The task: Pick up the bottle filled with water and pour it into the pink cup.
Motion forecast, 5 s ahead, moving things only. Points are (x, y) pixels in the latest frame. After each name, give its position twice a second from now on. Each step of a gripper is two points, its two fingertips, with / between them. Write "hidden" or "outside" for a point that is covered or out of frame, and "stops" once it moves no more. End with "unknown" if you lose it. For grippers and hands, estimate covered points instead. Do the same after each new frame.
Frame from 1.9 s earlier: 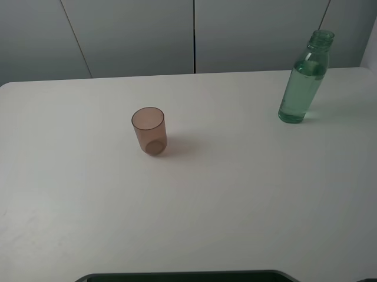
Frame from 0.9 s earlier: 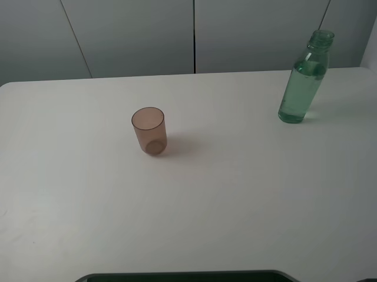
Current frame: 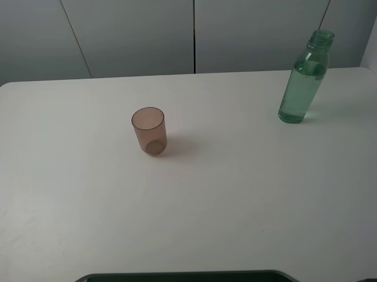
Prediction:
green translucent water bottle: (305, 79) (305, 79) (305, 79) (305, 79) (305, 79) (305, 79) (305, 79) (305, 79) (307, 78) (307, 75) (312, 46)
black robot gripper: outside outside outside (361, 36)/(376, 41) (307, 69)/(354, 70) (288, 77)/(336, 77) (284, 70)/(331, 71) (284, 72)/(328, 73) (289, 74)/(322, 76) (289, 72)/(323, 73) (288, 45)/(329, 45)

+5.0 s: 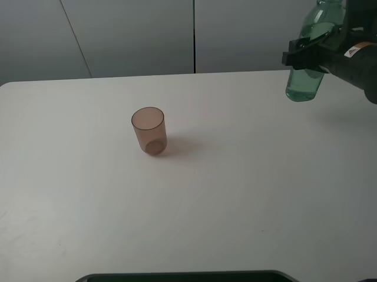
green translucent water bottle: (316, 46) (264, 38) (241, 54) (223, 66) (215, 70) (211, 69) (206, 69) (202, 68) stops
black robot gripper: (293, 45)/(333, 46) (238, 42)/(284, 38) (221, 63)/(259, 48) (209, 79)/(241, 51) (206, 87)/(231, 48) (203, 91)/(220, 48) (200, 95)/(209, 48) (199, 97)/(201, 47) (200, 96)/(198, 48) (202, 98)/(195, 50) (203, 97)/(195, 50)

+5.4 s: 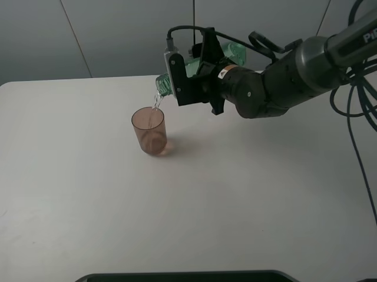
green translucent water bottle: (202, 68) (208, 65) (209, 62) (208, 59) (208, 57) (208, 57) (203, 58) (195, 48) (226, 20) (280, 30) (328, 59)
black robot gripper: (204, 97)/(196, 49) (209, 95)/(200, 46) (210, 92)/(201, 43) (210, 89)/(200, 40) (209, 87)/(199, 38) (209, 87)/(199, 38) (203, 88)/(196, 39) (187, 75)/(200, 29) (209, 25)/(243, 9) (261, 26)/(299, 26) (311, 55)/(345, 57)

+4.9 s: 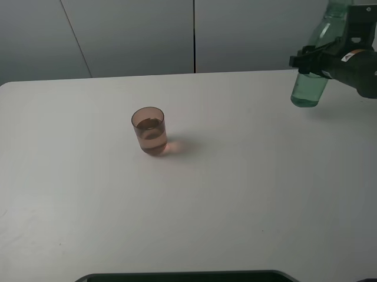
green translucent water bottle: (322, 54) (336, 70) (336, 76) stops
black robot gripper: (305, 51)/(340, 53) (316, 60)/(355, 63) (318, 47)/(364, 47) (333, 32)/(374, 29) (348, 36)/(376, 39) (368, 55)/(376, 60) outside outside outside outside outside

